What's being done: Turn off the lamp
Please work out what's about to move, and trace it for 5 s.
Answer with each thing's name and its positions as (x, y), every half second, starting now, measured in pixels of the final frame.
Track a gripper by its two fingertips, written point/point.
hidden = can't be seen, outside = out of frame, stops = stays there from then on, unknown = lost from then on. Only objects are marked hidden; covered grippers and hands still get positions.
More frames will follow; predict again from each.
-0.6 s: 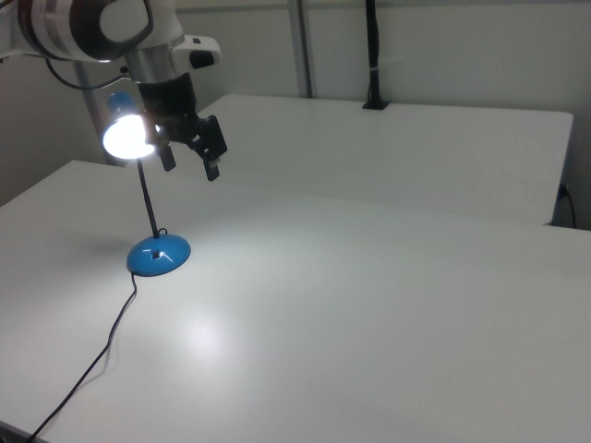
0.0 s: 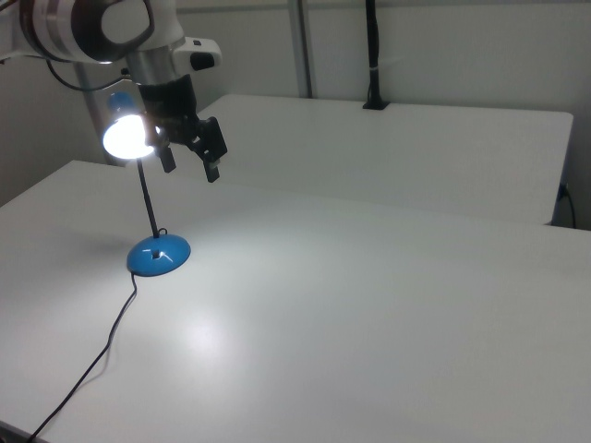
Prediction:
gripper: (213, 180)/(173, 171) (212, 186)/(166, 183) (186, 211)/(148, 211) (166, 228)/(166, 228) (163, 241)/(162, 241) (158, 254)/(157, 254) stops

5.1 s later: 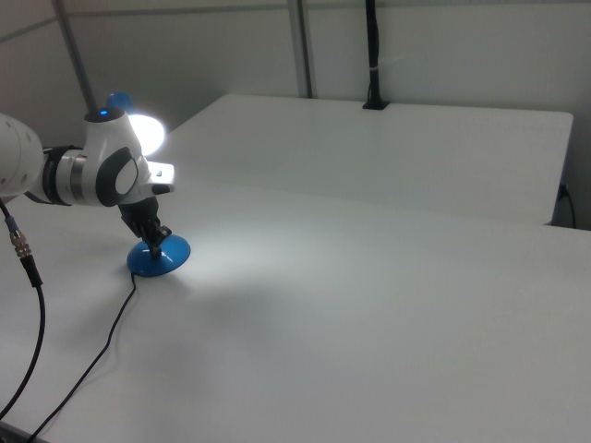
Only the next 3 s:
gripper: (157, 254)/(157, 254) (157, 255)/(157, 254) (162, 268)/(161, 267) (159, 282)/(156, 281) (177, 225)/(143, 219) (215, 184)/(176, 175) (217, 180)/(177, 171)

